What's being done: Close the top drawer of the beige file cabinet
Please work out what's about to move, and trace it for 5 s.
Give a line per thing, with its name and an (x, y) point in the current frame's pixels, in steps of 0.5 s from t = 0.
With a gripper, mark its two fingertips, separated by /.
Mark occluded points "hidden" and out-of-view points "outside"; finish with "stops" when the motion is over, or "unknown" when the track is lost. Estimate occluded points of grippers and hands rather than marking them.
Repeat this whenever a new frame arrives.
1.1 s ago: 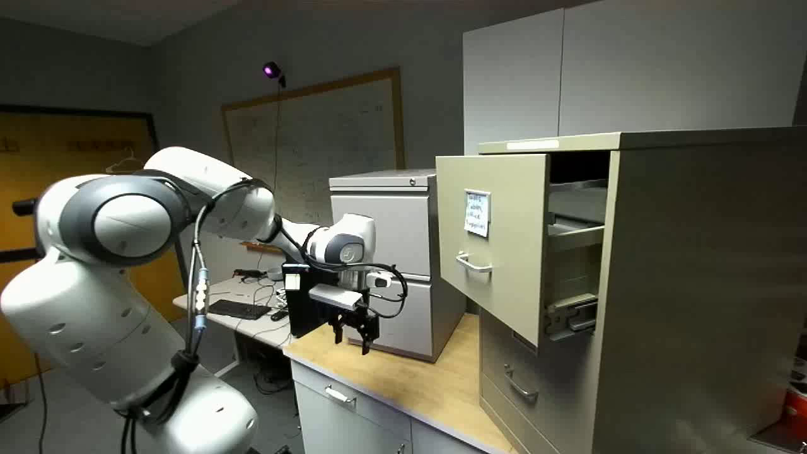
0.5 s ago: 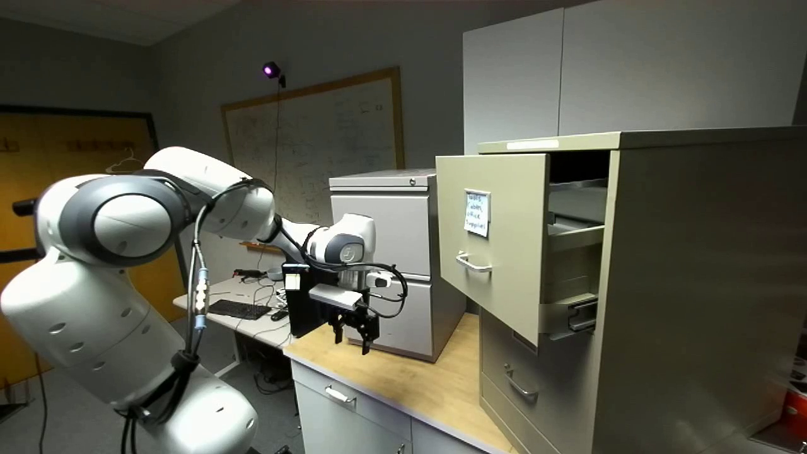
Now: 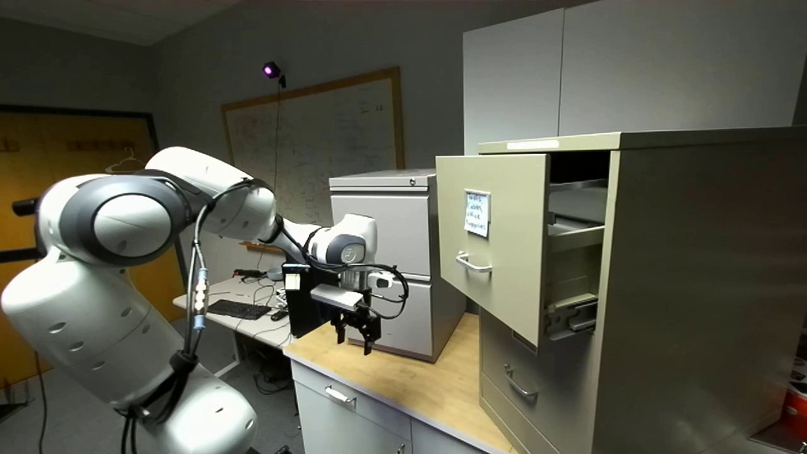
beige drawer with paper label: (514, 241) (514, 241) (514, 241) (514, 241) (515, 241) (515, 241) (516, 241) (523, 238) (530, 236) (538, 232) (546, 230)
gripper: (366, 354)/(342, 344) (385, 340)/(366, 333) (397, 316)/(392, 315) (404, 277)/(404, 277) (422, 241)/(422, 241) (441, 232)/(441, 232) (447, 236)/(447, 236) (455, 234)/(455, 235) (466, 233)/(466, 233) (481, 231)/(481, 231) (495, 229)/(495, 229)

